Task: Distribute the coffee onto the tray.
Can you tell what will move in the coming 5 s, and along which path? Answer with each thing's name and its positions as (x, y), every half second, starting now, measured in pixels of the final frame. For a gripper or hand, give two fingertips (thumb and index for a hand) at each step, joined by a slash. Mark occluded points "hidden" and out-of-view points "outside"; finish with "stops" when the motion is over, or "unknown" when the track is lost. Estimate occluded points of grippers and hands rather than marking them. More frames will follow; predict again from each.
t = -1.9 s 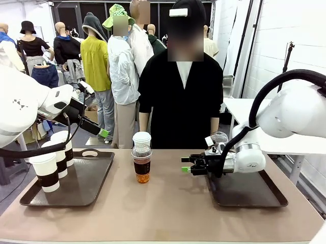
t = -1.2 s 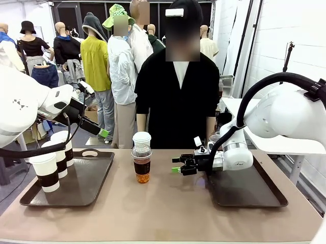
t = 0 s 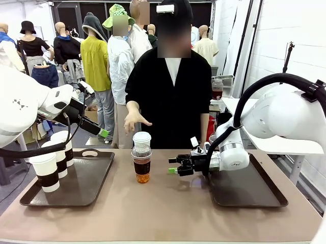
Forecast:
clear iced coffee cup with dome lid: (142, 164) (142, 164) (142, 164) (142, 164) (142, 164) (142, 164) (142, 164) (140, 163) (144, 161) (154, 157) (175, 162)
white paper cup with dark sleeve: (143, 149) (143, 149) (137, 142) (118, 132) (104, 137) (94, 145) (88, 149) stops
hand on the left: (151, 125)/(127, 134) (152, 136)/(137, 139) (146, 130)/(129, 132) (128, 120)/(109, 120) (115, 125)/(95, 125) (104, 132)/(83, 133) (98, 136)/(77, 136) (114, 131)/(97, 129) (139, 131)/(130, 134) (142, 150)/(139, 155) (145, 149)/(141, 155)
robot's right gripper: (168, 162)/(168, 170) (162, 162)/(162, 171) (154, 161)/(153, 170) (149, 161)/(148, 170) (146, 161)/(145, 170) (142, 160)/(141, 170) (136, 162)/(136, 171) (134, 164)/(134, 170) (135, 160)/(135, 166) (147, 158)/(148, 163) (165, 163)/(166, 168)

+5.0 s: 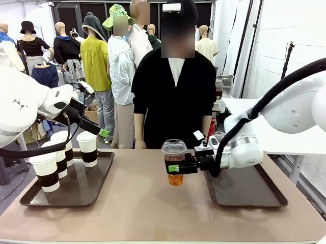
clear iced coffee cup with dome lid: (175, 162) (186, 163) (197, 163) (206, 163) (218, 159) (221, 162) (221, 166) (223, 168) stops
hand on the left: (145, 149)/(141, 155) (142, 145)/(139, 151) (139, 142)/(136, 148) outside outside outside outside outside outside outside outside
robot's right gripper: (165, 163)/(166, 168) (188, 163)/(188, 169) (192, 163)/(192, 169) (197, 164)/(197, 170) (212, 159)/(212, 165) (213, 161)/(214, 168) (214, 165)/(215, 172) (215, 167)/(217, 174) (216, 167)/(217, 174) (219, 167)/(220, 175) (224, 169)/(225, 177)

